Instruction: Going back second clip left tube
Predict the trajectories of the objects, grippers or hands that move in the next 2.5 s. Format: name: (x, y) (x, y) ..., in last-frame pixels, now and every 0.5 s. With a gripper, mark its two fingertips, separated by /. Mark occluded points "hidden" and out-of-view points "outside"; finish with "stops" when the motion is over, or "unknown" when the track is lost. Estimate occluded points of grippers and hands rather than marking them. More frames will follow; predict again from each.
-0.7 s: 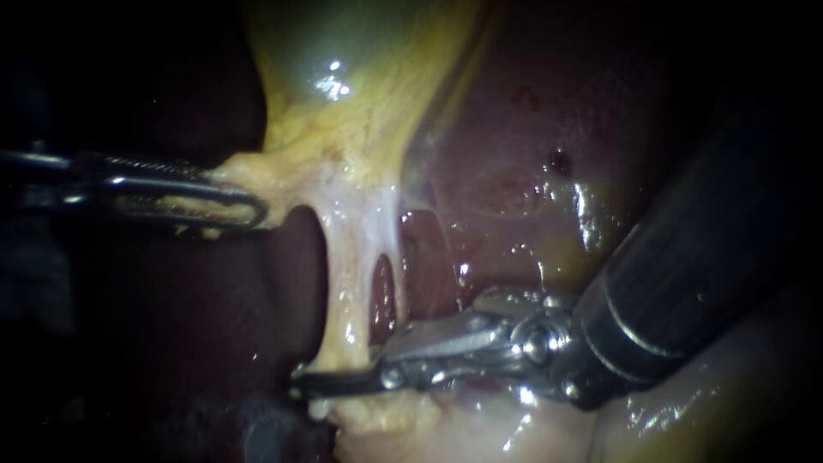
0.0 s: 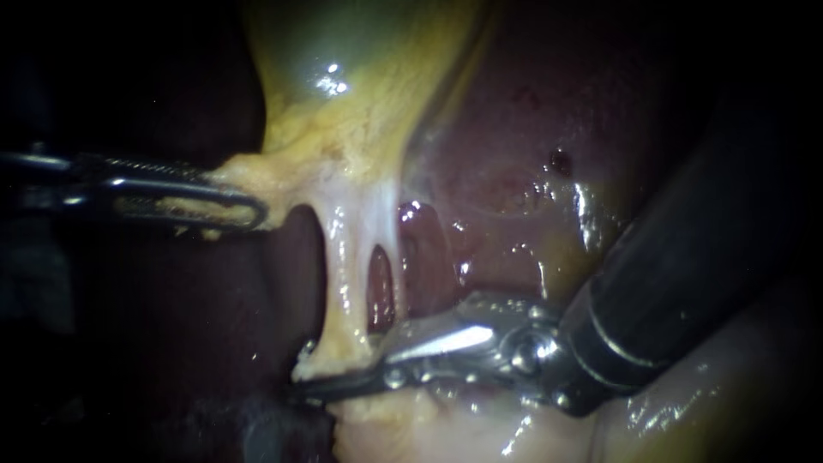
white surgical clip: (338, 369) (342, 360) (345, 352) stops
left gripper: (266, 215)/(261, 201) (264, 217)/(259, 202) (262, 218)/(256, 204) (268, 221)/(263, 206) (277, 223)/(272, 209) (284, 225)/(279, 211)
right gripper: (291, 396)/(300, 372) (333, 380)/(341, 331) (376, 365)/(381, 290) (419, 343)/(421, 259) (461, 320)/(460, 232) (495, 302)/(491, 210)

